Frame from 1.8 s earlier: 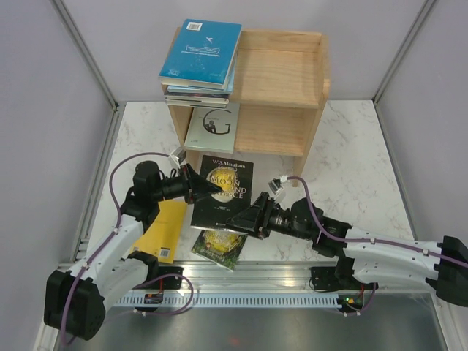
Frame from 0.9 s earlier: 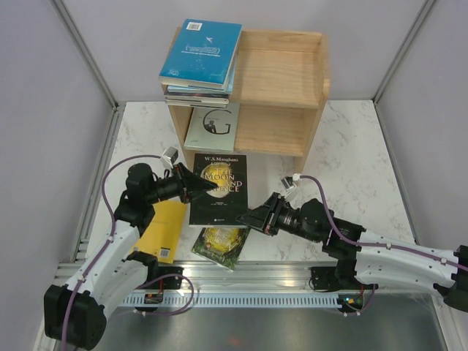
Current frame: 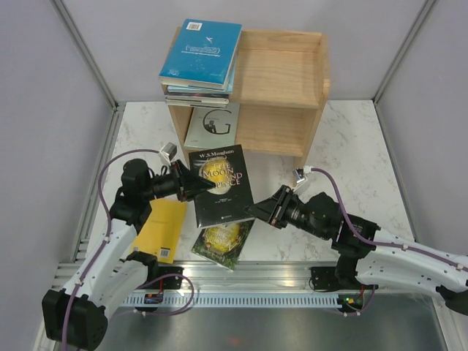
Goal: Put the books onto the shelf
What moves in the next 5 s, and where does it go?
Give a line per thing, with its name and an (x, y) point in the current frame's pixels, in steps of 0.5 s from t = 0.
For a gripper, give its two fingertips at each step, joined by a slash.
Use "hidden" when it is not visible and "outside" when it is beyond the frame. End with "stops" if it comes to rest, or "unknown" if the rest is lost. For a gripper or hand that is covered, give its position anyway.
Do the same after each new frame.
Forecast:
black book with yellow moon: (221, 185) (220, 186) (219, 187) (223, 174) (226, 148) (216, 130) (211, 124) stops
robot's left gripper: (215, 188)/(216, 185) (215, 185)/(215, 183) (215, 185)/(215, 183) (209, 184)/(216, 176) (195, 191)/(208, 187) (189, 201)/(203, 197) (188, 203)/(203, 200) (188, 202)/(203, 198) (188, 203)/(203, 198) (188, 202)/(204, 197) (188, 200)/(205, 195)
robot's right gripper: (245, 209)/(248, 210) (234, 206)/(240, 210) (230, 204)/(233, 207) (235, 190)/(236, 191) (238, 161)/(239, 162) (225, 145)/(226, 146) (215, 125)/(221, 137) (232, 132)/(240, 144) (234, 146)/(234, 146) (221, 160)/(221, 160) (216, 154)/(216, 154)

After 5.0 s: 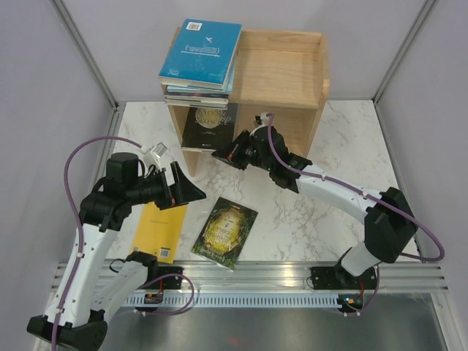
green illustrated book: (224, 233) (224, 233) (224, 233) (224, 233) (227, 231) (232, 229) (234, 222) (233, 211) (233, 200) (233, 189) (230, 181)
robot's left gripper: (189, 200)/(205, 195) (189, 200)/(205, 194) (191, 216)/(208, 208) (190, 230)/(210, 218) (200, 245)/(219, 232) (214, 249)/(230, 236) (216, 235)/(232, 224) (214, 222)/(228, 212) (223, 197)/(223, 197) (223, 194)/(224, 194) (220, 186)/(221, 185)
robot's right gripper: (215, 153)/(215, 153) (214, 149)/(214, 149) (246, 189)/(259, 197) (263, 235)/(280, 247) (249, 230)/(264, 242) (230, 230)/(243, 242) (245, 236)/(246, 236) (247, 219)/(248, 220) (236, 207)/(237, 208) (235, 203)/(237, 211) (243, 204)/(243, 210)

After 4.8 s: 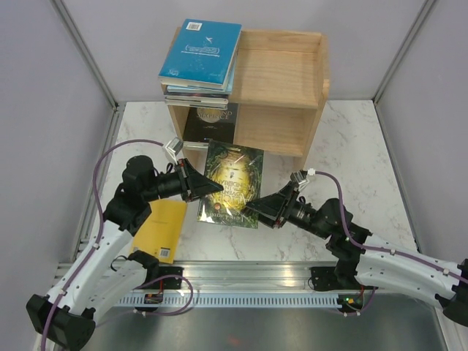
green illustrated book: (232, 184) (227, 177) (223, 167) (221, 142) (215, 127) (210, 120) (211, 120) (211, 121) (211, 121) (211, 121) (210, 117)
robot's left gripper: (221, 187)/(222, 186) (218, 183)/(219, 182) (209, 181)/(216, 174) (193, 188)/(209, 181) (185, 195)/(202, 188) (180, 197)/(198, 192) (180, 196)/(199, 190) stops
robot's right gripper: (246, 204)/(245, 210) (239, 204)/(239, 205) (231, 190)/(231, 190) (233, 157)/(234, 157) (224, 146)/(225, 146) (217, 129)/(219, 134) (228, 131)/(234, 142) (238, 140)/(239, 143) (239, 151)/(240, 152) (232, 155)/(232, 155) (224, 148)/(224, 148)

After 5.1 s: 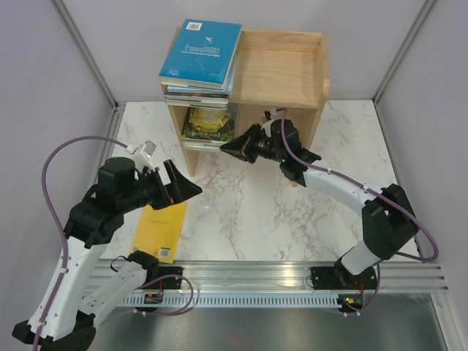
yellow book: (160, 229) (160, 229) (160, 229) (160, 229) (163, 229) (187, 229) (207, 229) (215, 230) (208, 230) (211, 227) (223, 221)
robot's left gripper: (181, 195)/(201, 188) (170, 199)/(194, 189) (144, 206)/(161, 186) (126, 221)/(137, 198) (134, 232)/(144, 210) (151, 227)/(162, 208) (189, 232)/(203, 213) (172, 226)/(191, 211) (182, 235)/(200, 221) (191, 234)/(208, 219) (193, 215)/(210, 201)
robot's right gripper: (223, 147)/(223, 147) (215, 160)/(219, 165) (223, 217)/(229, 219) (243, 229)/(249, 231) (247, 231)/(254, 232) (258, 234)/(264, 236) (255, 243)/(265, 246) (245, 241)/(260, 246) (210, 235)/(221, 240) (220, 240)/(223, 242) (230, 231)/(232, 232)

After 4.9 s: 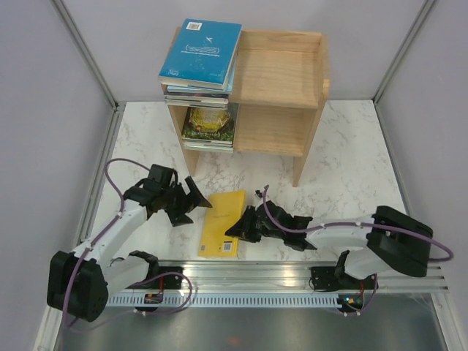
yellow book: (222, 223) (231, 204) (224, 193) (214, 188) (214, 188) (213, 186) (218, 181) (220, 180) (215, 174) (208, 168) (205, 170)
robot's left gripper: (193, 220)/(210, 206) (202, 201)/(216, 190) (214, 194)/(218, 189) (213, 185)/(213, 181) (209, 174)/(210, 169) (206, 167)/(208, 162) (205, 176)/(211, 170) (208, 174)/(208, 173) (205, 171)/(205, 171) (195, 167)/(196, 165) (192, 170)/(192, 168)
robot's right gripper: (227, 233)/(229, 234) (244, 215)/(245, 216) (233, 208)/(234, 209) (222, 203)/(222, 203) (225, 197)/(226, 201) (225, 199)/(225, 201) (231, 193)/(231, 193) (234, 193)/(234, 194) (230, 189)/(232, 200) (213, 201)/(217, 210) (222, 192)/(225, 198)

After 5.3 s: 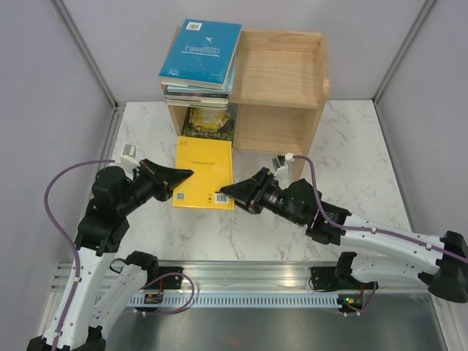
yellow book: (204, 173) (203, 165) (218, 148) (224, 126) (216, 121) (209, 116) (217, 121) (223, 125) (219, 121) (215, 118) (215, 118)
robot's left gripper: (192, 173)/(192, 172) (192, 172)/(193, 167) (184, 184)/(197, 172) (172, 190)/(188, 179) (165, 197)/(183, 187) (159, 198)/(179, 188) (160, 199)/(179, 188) (160, 201)/(180, 191) stops
robot's right gripper: (222, 188)/(225, 193) (222, 180)/(222, 181) (245, 161)/(246, 161) (238, 133)/(238, 134) (225, 128)/(226, 129) (220, 118)/(224, 127) (227, 120)/(235, 138) (239, 137)/(241, 141) (232, 127)/(234, 130) (243, 130)/(255, 147) (246, 138)/(248, 141)

